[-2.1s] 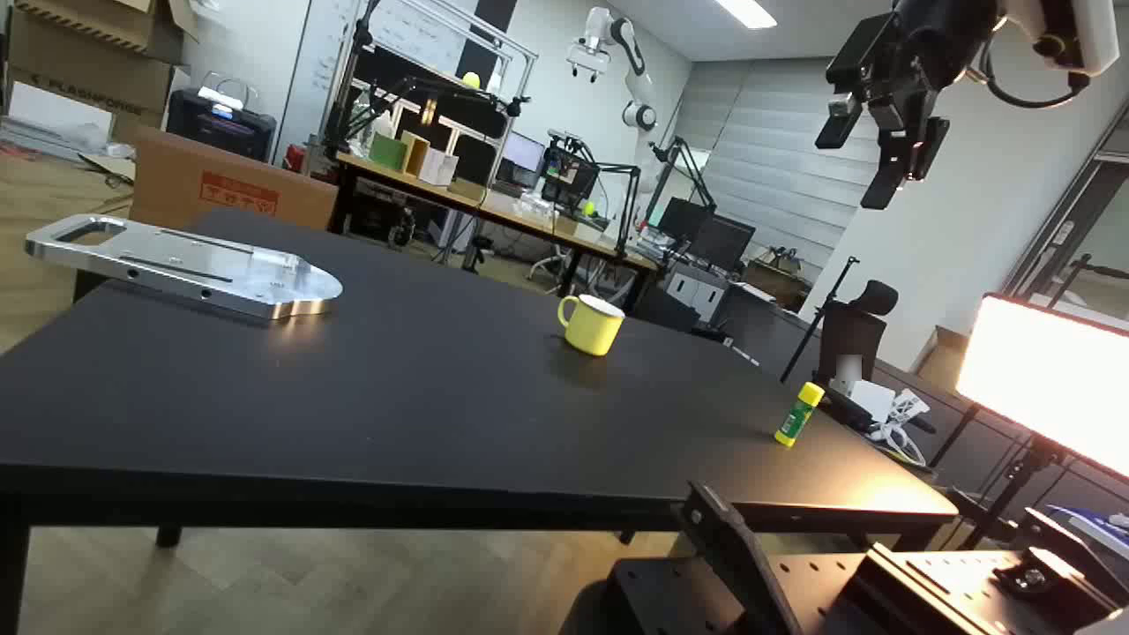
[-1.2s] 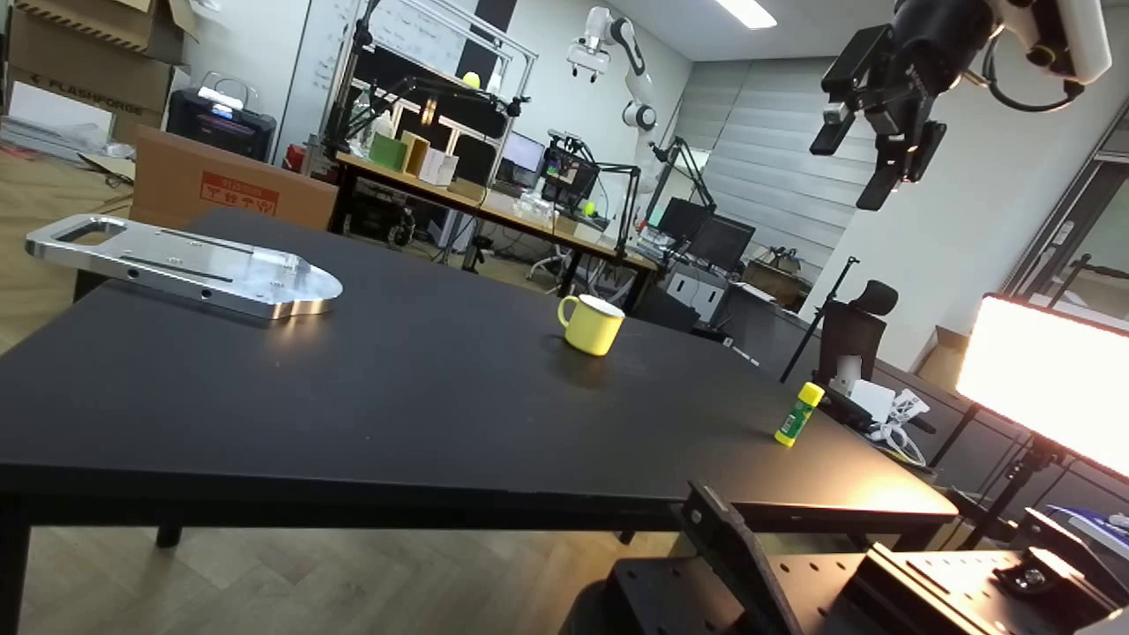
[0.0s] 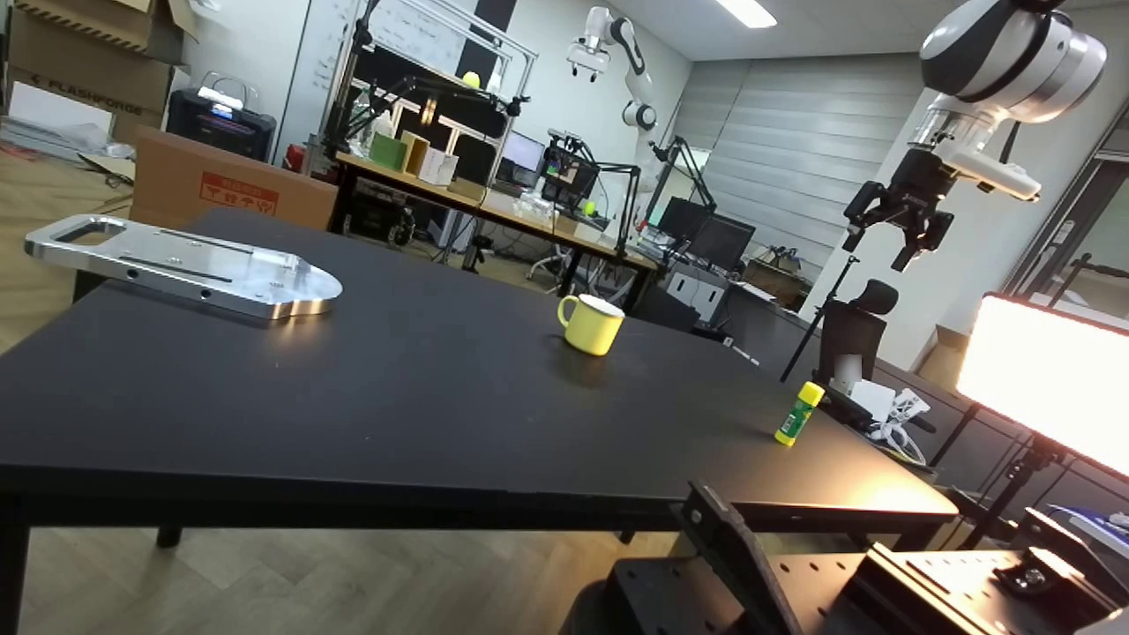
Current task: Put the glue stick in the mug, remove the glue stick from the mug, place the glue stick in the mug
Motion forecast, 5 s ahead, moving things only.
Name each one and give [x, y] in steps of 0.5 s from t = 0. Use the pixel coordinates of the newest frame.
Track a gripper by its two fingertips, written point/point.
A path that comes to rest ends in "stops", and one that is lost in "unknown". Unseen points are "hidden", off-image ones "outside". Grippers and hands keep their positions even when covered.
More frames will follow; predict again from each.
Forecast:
green and yellow glue stick: [799, 415] [799, 415] [799, 415] [799, 415] [801, 416] [803, 417] [784, 384] [745, 321] [715, 282] [709, 278] [677, 278]
gripper: [894, 268]/[849, 251] [895, 273]/[850, 256] [870, 309]/[824, 292] [843, 358]/[798, 345] [830, 390]/[784, 377] [828, 409]/[791, 399] [811, 413]/[792, 408] [760, 331]/[744, 325] [724, 280]/[708, 273] [723, 281]/[707, 275] [688, 267]/[673, 262]

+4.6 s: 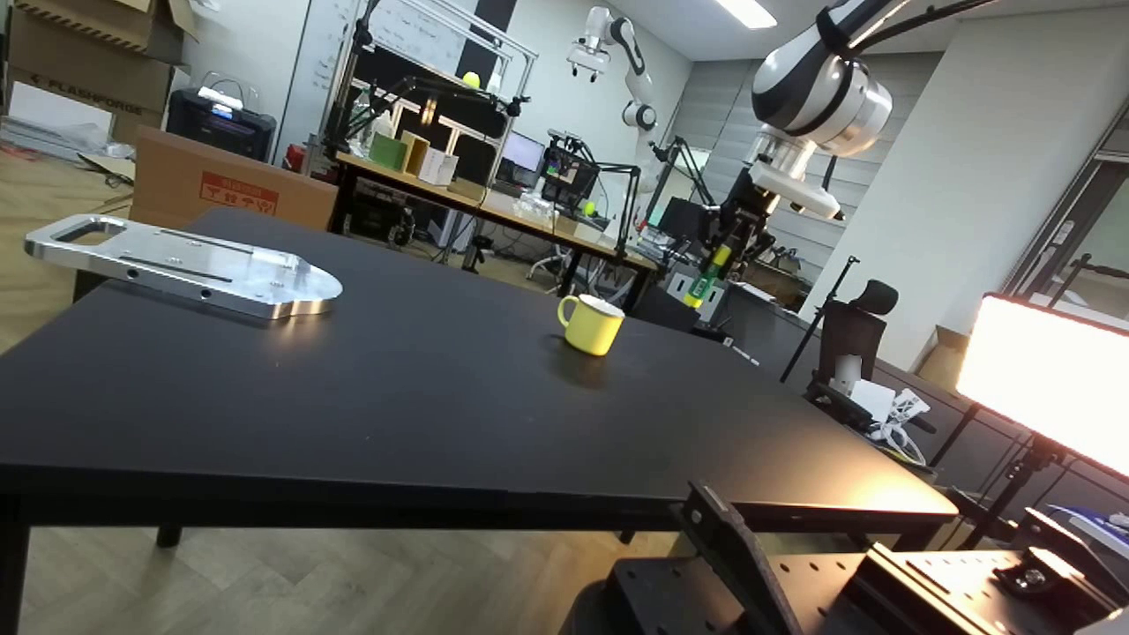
green and yellow glue stick: [707, 277] [669, 278] [631, 280] [613, 292] [610, 305] [607, 310] [603, 313] stops
gripper: [719, 278]/[703, 271] [677, 269]/[662, 263] [631, 277]/[616, 272] [620, 290]/[606, 284] [620, 307]/[605, 302] [617, 311]/[603, 306] [616, 316]/[599, 311] [627, 303]/[590, 291] [630, 291]/[591, 277] [630, 293]/[590, 279] [621, 298]/[596, 289]

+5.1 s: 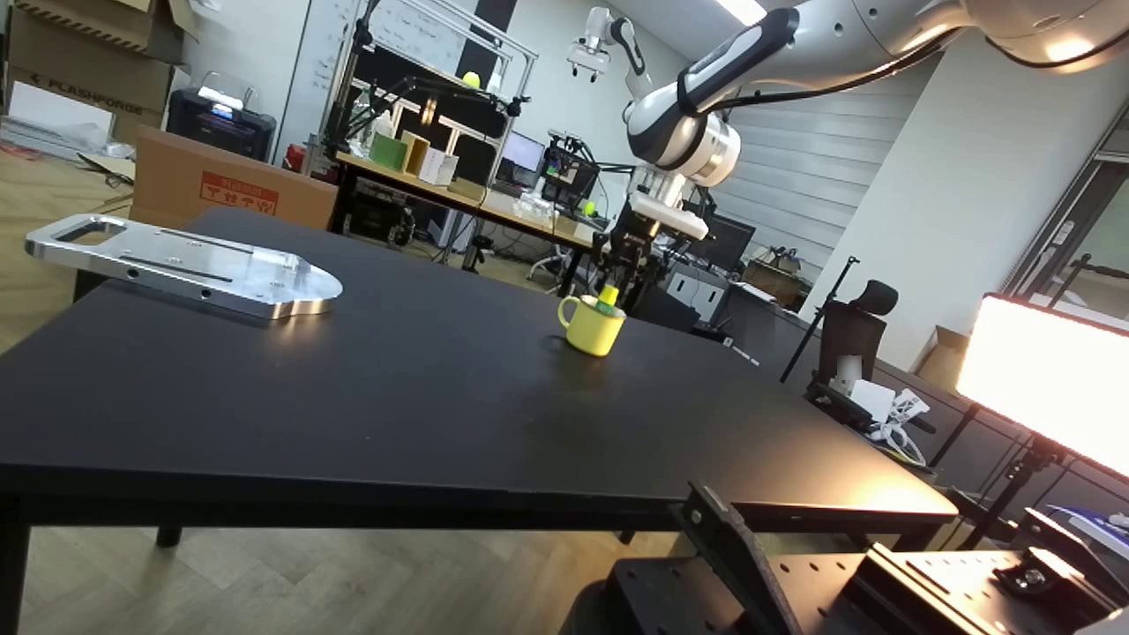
green and yellow glue stick: [598, 316] [595, 306] [580, 278] [564, 249] [526, 241] [483, 237] [440, 233] [384, 230] [368, 232] [359, 234] [347, 240]
gripper: [618, 297]/[598, 291] [612, 290]/[597, 285] [605, 251]/[590, 246] [581, 223]/[565, 218] [576, 223]/[560, 219] [555, 221]/[539, 217] [464, 208]/[449, 204] [392, 201]/[376, 198] [387, 203]/[371, 202] [382, 206]/[366, 204] [362, 210]/[346, 209]

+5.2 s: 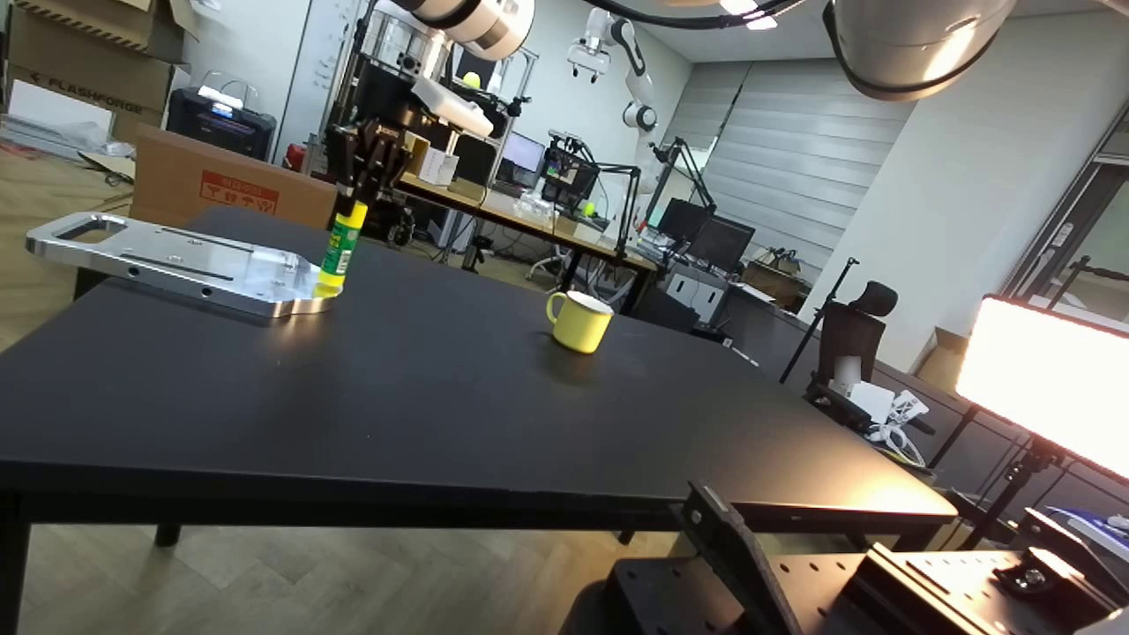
gripper: [359, 214]/[343, 213] [357, 217]/[341, 217] [362, 214]/[334, 213] [365, 190]/[320, 187] [352, 125]/[305, 120] [356, 88]/[308, 84] [392, 121]/[349, 118] [392, 165]/[349, 160] [379, 182]/[334, 175] [378, 195]/[335, 190] [376, 206]/[336, 204]

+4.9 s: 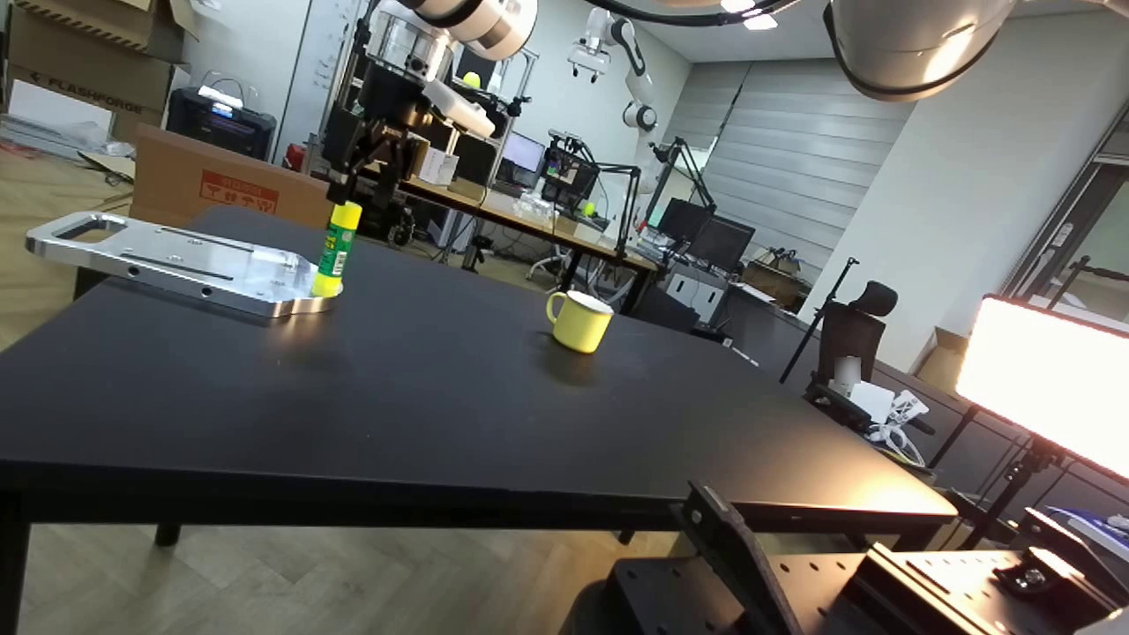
green and yellow glue stick: [337, 245] [336, 245] [340, 241] [386, 209] [433, 177] [485, 166] [550, 196] [612, 232] [660, 264] stops
gripper: [377, 205]/[336, 202] [364, 216]/[335, 216] [338, 209]/[324, 209] [360, 180]/[346, 179] [419, 131]/[405, 130] [488, 134]/[475, 134] [554, 166]/[543, 165] [618, 208]/[607, 207] [672, 241]/[661, 240] stops

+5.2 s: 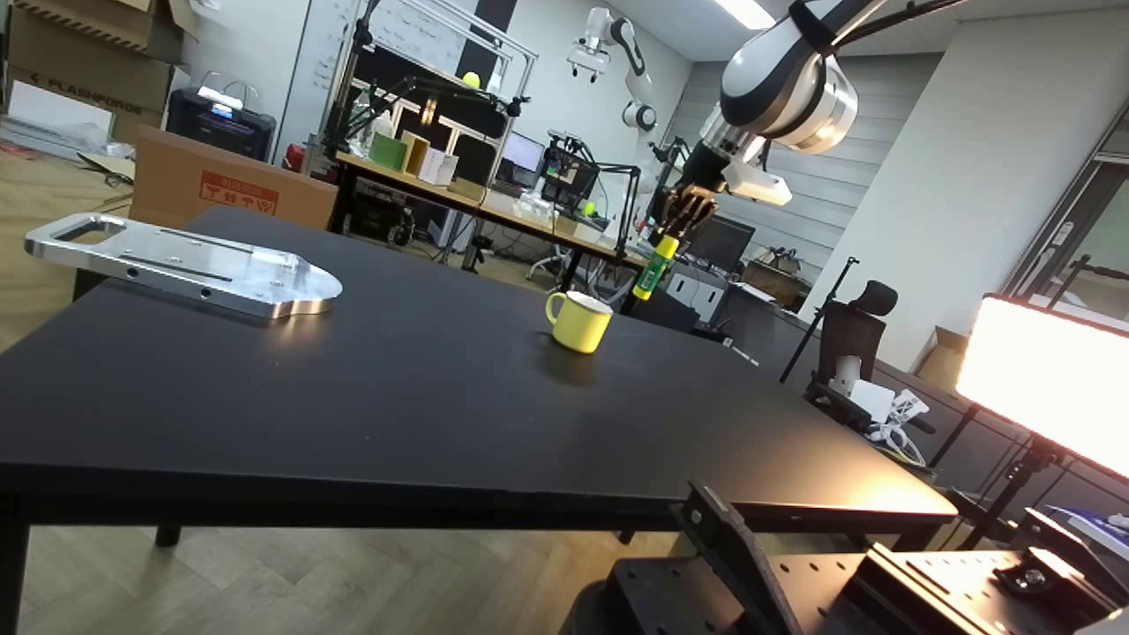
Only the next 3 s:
green and yellow glue stick: [654, 268] [628, 268] [615, 280] [604, 296] [597, 306] stops
gripper: [664, 243]/[652, 242] [636, 242]/[625, 240] [616, 256]/[606, 255] [609, 278]/[600, 277] [605, 285]/[596, 284] [603, 288]/[593, 287] [600, 292]/[589, 290]

